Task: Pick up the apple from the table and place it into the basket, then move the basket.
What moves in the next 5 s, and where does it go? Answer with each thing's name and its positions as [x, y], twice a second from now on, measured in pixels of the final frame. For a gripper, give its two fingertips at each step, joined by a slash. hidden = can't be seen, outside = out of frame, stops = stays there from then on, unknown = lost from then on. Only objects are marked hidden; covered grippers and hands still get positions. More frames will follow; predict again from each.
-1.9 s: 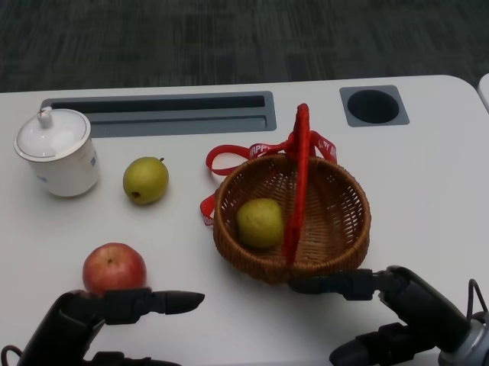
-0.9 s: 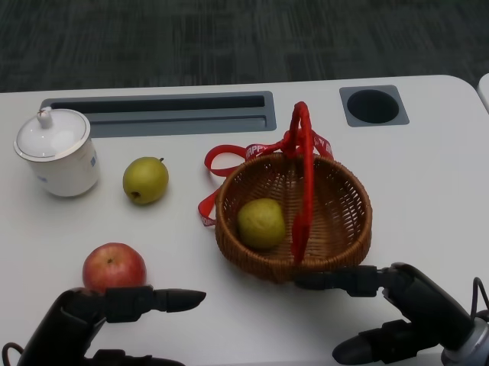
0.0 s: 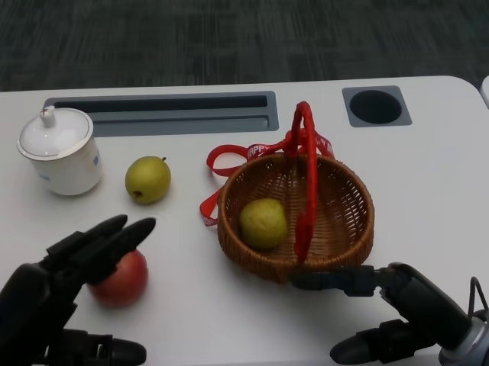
red apple: [115, 275] [115, 275] [119, 267] [122, 265] [128, 259] [146, 219] [183, 181] [231, 181] [247, 198] [318, 223] [324, 228]
green pear: [262, 223] [262, 223] [262, 223] [262, 223] [262, 223] [262, 223] [262, 223] [262, 223] [263, 226] [272, 217] [267, 236]
left gripper: [145, 354]/[155, 221] [130, 326]/[121, 200] [148, 309]/[130, 200] [159, 297]/[133, 206] [167, 287]/[145, 209] [186, 251]/[166, 169] [219, 221]/[203, 130] [264, 223]/[256, 131] [274, 234]/[272, 151] [282, 226]/[279, 134] [268, 220]/[267, 114]
right gripper: [331, 355]/[291, 281] [332, 355]/[293, 282] [335, 358]/[295, 284] [337, 361]/[296, 286] [337, 362]/[296, 287] [337, 362]/[296, 287] [335, 361]/[294, 286] [335, 364]/[294, 289] [337, 364]/[295, 292] [338, 364]/[296, 292] [342, 356]/[305, 284]

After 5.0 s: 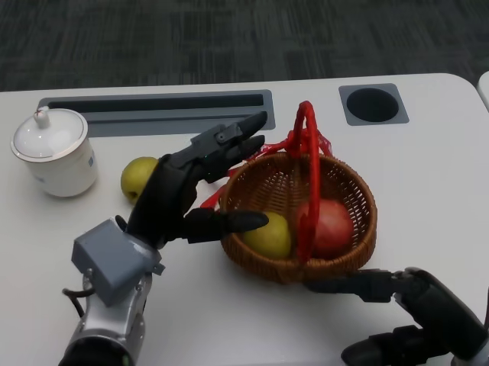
red apple: [324, 228] [320, 215] [316, 216] [312, 216] [308, 218] [305, 223] [324, 251] [324, 246] [311, 212] [307, 210] [315, 195]
wicker basket with red handle: [299, 213] [300, 213] [300, 215] [301, 217] [300, 219] [297, 222] [304, 234] [308, 226] [293, 213] [292, 209] [299, 189]
green pear: [267, 236] [269, 220] [268, 226] [268, 233] [267, 239] [262, 242] [271, 253] [280, 253] [259, 215] [257, 221] [266, 194]
left gripper: [268, 220]/[267, 114] [218, 262]/[219, 159] [213, 270]/[214, 169] [207, 278]/[209, 180] [204, 283]/[206, 187] [209, 277]/[207, 181] [213, 268]/[208, 176] [216, 267]/[205, 175] [213, 265]/[199, 176] [215, 266]/[201, 178] [208, 269]/[190, 184]
right gripper: [342, 356]/[305, 284] [390, 320]/[348, 243] [378, 301]/[335, 235] [366, 281]/[322, 227] [358, 268]/[313, 222] [367, 280]/[320, 233] [400, 324]/[342, 281] [380, 310]/[329, 282] [356, 290]/[308, 251] [346, 280]/[305, 248] [340, 257]/[309, 225]

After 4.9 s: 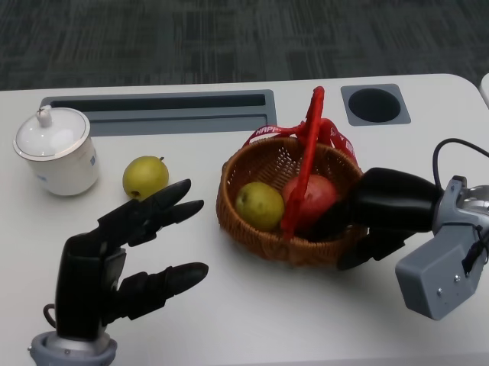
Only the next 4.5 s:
red apple: [310, 203] [336, 163] [376, 137] [383, 133] [391, 130] stops
wicker basket with red handle: [293, 197] [321, 155] [362, 129] [369, 125] [377, 122] stops
green pear: [260, 206] [293, 149] [338, 125] [346, 120] [354, 115] stops
left gripper: [208, 268]/[190, 181] [206, 275]/[189, 192] [204, 306]/[191, 226] [205, 311]/[195, 237] [205, 315]/[199, 247] [201, 308]/[197, 241] [195, 298]/[193, 231] [190, 288]/[189, 221] [182, 286]/[183, 217] [175, 286]/[177, 215]
right gripper: [338, 266]/[307, 234] [345, 221]/[316, 187] [358, 194]/[342, 146] [356, 193]/[343, 139] [355, 193]/[345, 133] [360, 197]/[346, 130] [367, 203]/[347, 129] [374, 209]/[347, 128] [347, 249]/[316, 167] [319, 289]/[285, 206]

